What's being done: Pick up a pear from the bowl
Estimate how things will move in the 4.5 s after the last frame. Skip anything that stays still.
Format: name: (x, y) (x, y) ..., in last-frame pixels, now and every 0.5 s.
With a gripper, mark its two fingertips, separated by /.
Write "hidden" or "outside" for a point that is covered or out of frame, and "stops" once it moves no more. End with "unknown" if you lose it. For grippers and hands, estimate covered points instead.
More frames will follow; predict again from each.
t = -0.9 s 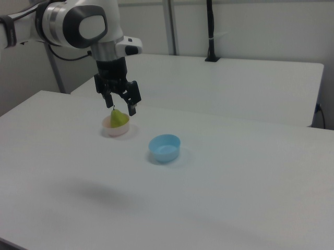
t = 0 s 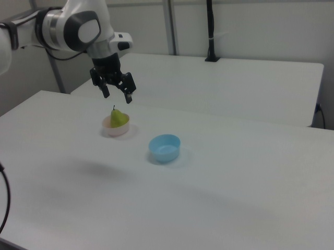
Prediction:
green pear: (119, 119) (119, 119) (119, 119) (119, 119) (118, 113) (117, 108) (117, 117) (119, 132) (122, 149) (125, 166)
gripper: (129, 102)/(109, 97) (120, 99)/(101, 95) (120, 114)/(103, 110) (126, 121)/(111, 118) (126, 120)/(112, 120) (124, 110)/(110, 109) (124, 110)/(109, 108) (129, 139)/(112, 138) (134, 157)/(116, 157) (136, 161)/(113, 161)

